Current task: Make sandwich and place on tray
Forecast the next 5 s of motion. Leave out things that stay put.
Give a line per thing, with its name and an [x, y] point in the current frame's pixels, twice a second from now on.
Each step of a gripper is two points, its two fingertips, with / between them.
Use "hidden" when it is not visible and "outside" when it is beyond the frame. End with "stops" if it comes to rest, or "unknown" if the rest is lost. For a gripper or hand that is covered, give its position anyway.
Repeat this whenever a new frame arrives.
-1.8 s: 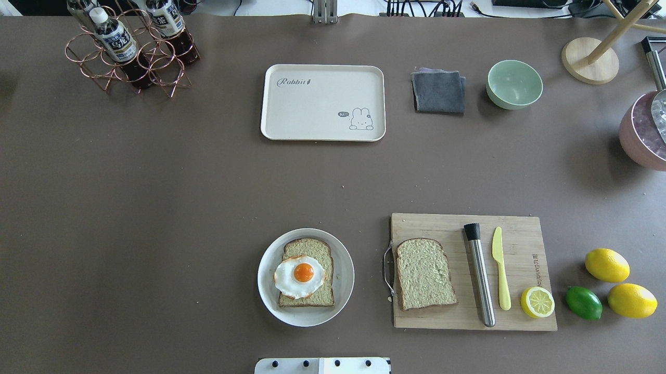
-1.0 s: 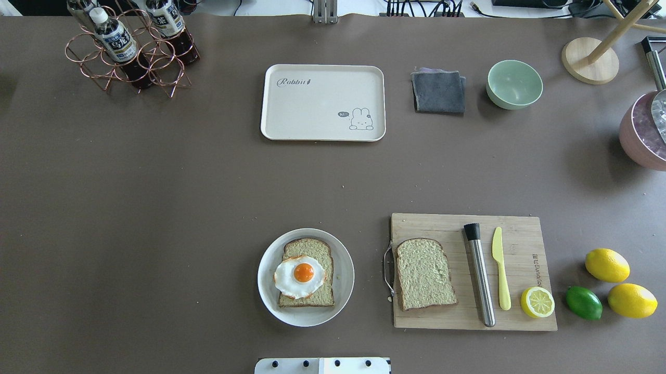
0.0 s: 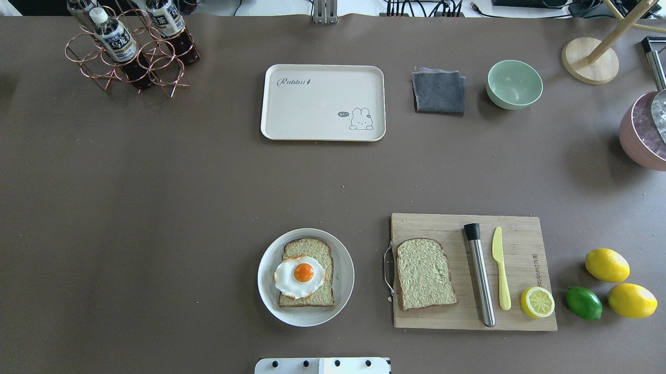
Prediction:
robot's right gripper: outside outside outside outside outside [590, 116]/[627, 108] [457, 169]/[495, 169] [435, 235]/[474, 234] [436, 286]/[475, 284] [437, 297]/[472, 294] [433, 299]/[461, 297]

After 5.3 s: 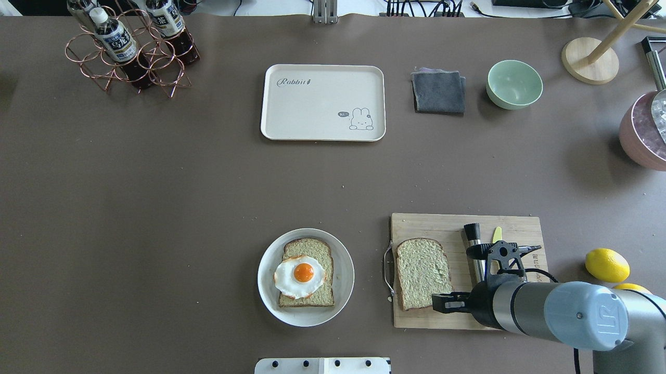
bread slice: [425, 274] [423, 273] [422, 273] [418, 269] [407, 258] [397, 248] [386, 245] [338, 252] [309, 266] [307, 270] [309, 273]
robot's right gripper: [436, 300]/[461, 298] [439, 302]/[462, 299] [436, 301]/[458, 299] [442, 297]/[447, 296] [444, 283]/[446, 283] [424, 267]/[426, 267] [382, 262]/[384, 262] [338, 283]/[340, 283] [328, 292]/[330, 292] [329, 295]/[331, 295] [332, 297]/[334, 297]

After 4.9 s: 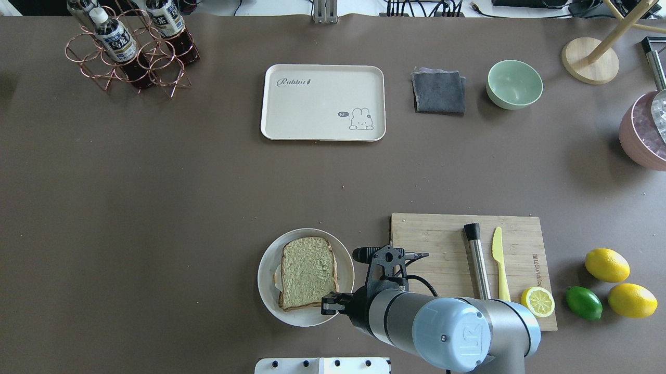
robot's left gripper: outside outside outside outside outside outside outside outside outside/[5, 108] [63, 144]/[99, 143] [168, 194]/[203, 189]
robot's right gripper: [332, 298]/[334, 298] [324, 287]/[350, 286] [348, 236]/[388, 238] [429, 163]/[470, 160] [542, 109]/[587, 97] [659, 125]/outside outside outside outside outside outside

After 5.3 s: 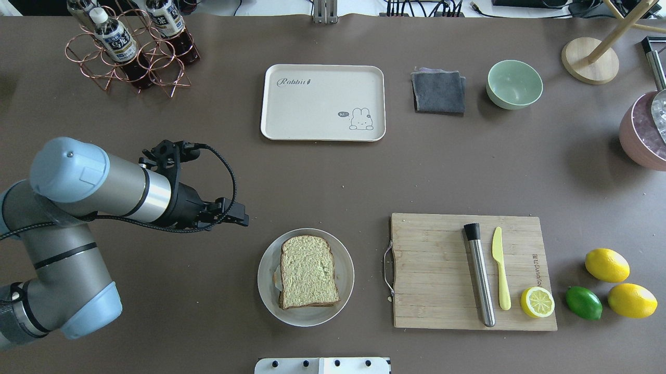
bread slice: [308, 272] [308, 272] [308, 272] [309, 272] [311, 278] [309, 272] [305, 210] [309, 167] [315, 140] [322, 112] [327, 91]
round white plate: [306, 277] [306, 277] [306, 277] [306, 277] [308, 280] [305, 272] [302, 211] [305, 168] [311, 141] [317, 115] [322, 94]
bread slice: [307, 273] [307, 273] [307, 273] [308, 273] [309, 278] [307, 271] [304, 210] [308, 167] [314, 140] [319, 114] [324, 93]
fried egg: [300, 276] [300, 276] [300, 276] [300, 276] [301, 280] [299, 273] [297, 212] [301, 169] [307, 142] [313, 114] [319, 93]
robot's left gripper: [214, 226]/[247, 222] [246, 260]/[269, 259] [253, 269]/[267, 269] [258, 275]/[268, 274] [265, 279]/[266, 279] [260, 264]/[261, 264] [259, 210]/[260, 210] [262, 146]/[263, 146] [271, 103]/[272, 103] [281, 94]/[282, 94] [281, 95]/[290, 94]

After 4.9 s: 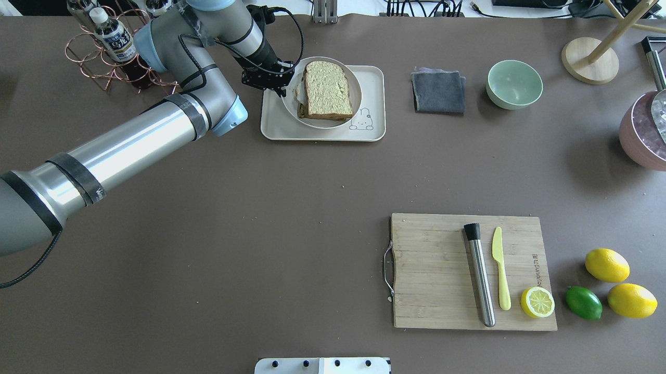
robot's left gripper: [283, 95]/[288, 94] [264, 94]/[290, 90] [225, 102]/[259, 96] [110, 108]/[149, 106] outside outside outside outside outside outside outside

